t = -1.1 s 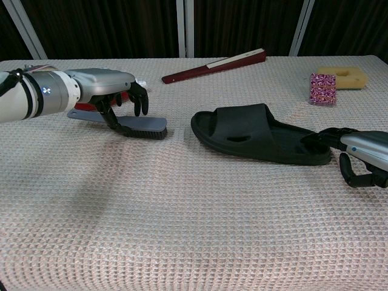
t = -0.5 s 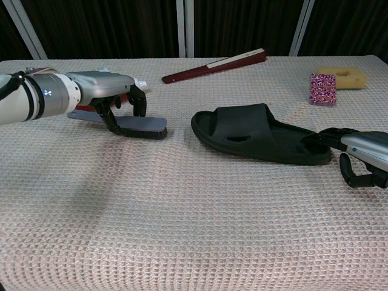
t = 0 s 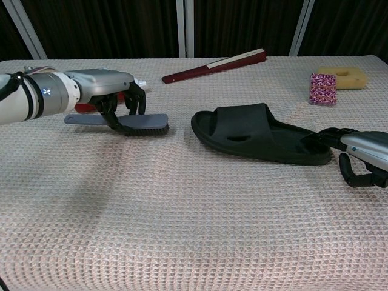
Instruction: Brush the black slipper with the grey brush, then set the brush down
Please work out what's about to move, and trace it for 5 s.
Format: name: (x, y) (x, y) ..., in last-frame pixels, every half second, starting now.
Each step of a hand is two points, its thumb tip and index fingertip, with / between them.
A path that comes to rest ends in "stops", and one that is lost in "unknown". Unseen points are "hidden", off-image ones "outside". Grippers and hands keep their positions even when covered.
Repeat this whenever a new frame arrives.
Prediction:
grey brush: (121, 123) (123, 121) (123, 116) (128, 109) (165, 98) (194, 110) (194, 113) (188, 113) (198, 131) (183, 101) (135, 84)
left robot hand: (134, 132)/(141, 116) (136, 129)/(143, 112) (139, 124)/(144, 108) (144, 116)/(149, 99) (179, 105)/(186, 87) (209, 118)/(215, 99) (209, 122)/(214, 103) (203, 122)/(207, 103) (211, 141)/(218, 121) (198, 110)/(201, 90) (156, 89)/(158, 69)

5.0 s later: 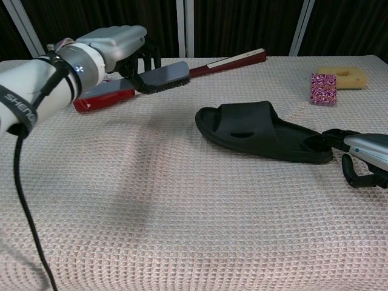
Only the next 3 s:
grey brush: (135, 84) (85, 119) (68, 131) (66, 134) (65, 136) (67, 133) (67, 133)
left robot hand: (156, 89)/(158, 69) (101, 127)/(109, 107) (84, 140)/(93, 121) (80, 143)/(91, 124) (76, 146)/(89, 124) (80, 149)/(96, 117) (53, 130)/(71, 70)
right robot hand: (346, 155)/(304, 141) (339, 153)/(307, 119) (351, 139)/(323, 92) (359, 131)/(333, 80) (358, 127)/(335, 72) (360, 125)/(338, 69) outside

